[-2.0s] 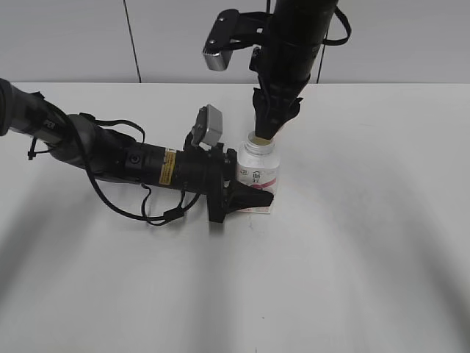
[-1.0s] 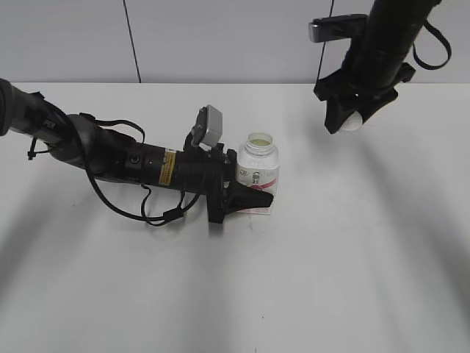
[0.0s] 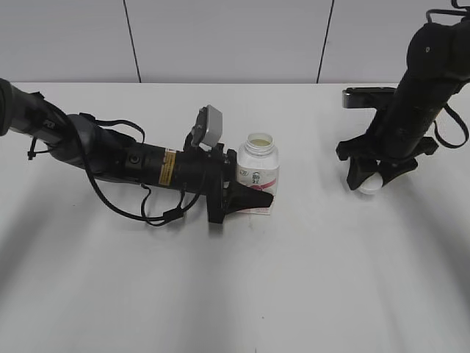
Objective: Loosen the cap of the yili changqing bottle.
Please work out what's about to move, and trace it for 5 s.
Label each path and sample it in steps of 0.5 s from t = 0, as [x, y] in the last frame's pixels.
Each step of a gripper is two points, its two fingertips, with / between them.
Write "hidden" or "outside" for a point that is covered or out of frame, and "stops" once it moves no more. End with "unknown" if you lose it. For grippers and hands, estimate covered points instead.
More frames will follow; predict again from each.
white bottle cap: [369, 182] [370, 191] [368, 196] stops
robot's left gripper: [272, 184]/[274, 202] [272, 184]/[274, 202] [272, 184]/[274, 202] [272, 184]/[274, 202] [272, 181]/[275, 203] [276, 164]/[278, 188] [280, 131]/[280, 155] [243, 65]/[252, 85] outside/[137, 8] [81, 34]/[105, 51] [33, 45]/[63, 55]
robot's right gripper: [352, 186]/[374, 184] [353, 195]/[374, 193] [348, 196]/[378, 193] [348, 183]/[380, 181] [349, 157]/[381, 155] [350, 157]/[382, 155] [355, 159]/[388, 156] [351, 105]/[384, 103] [350, 82]/[384, 81] stops

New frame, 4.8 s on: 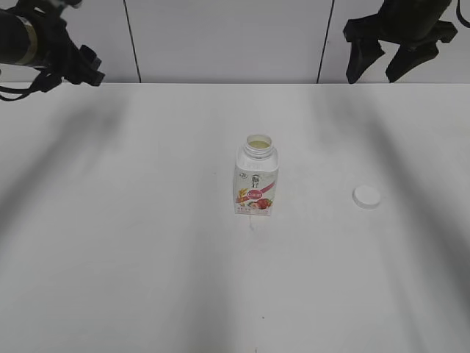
robot's left gripper: [72, 42]/[97, 59] [6, 78]/[39, 82] [51, 68]/[82, 68] [54, 65]/[86, 65] [28, 101]/[63, 104] [3, 98]/[41, 100] outside outside stops
robot's right gripper: [351, 80]/[384, 79] [351, 81]/[384, 79] [351, 80]/[384, 79] [356, 64]/[390, 63] [382, 58]/[421, 59] [442, 129]/outside outside outside outside outside outside

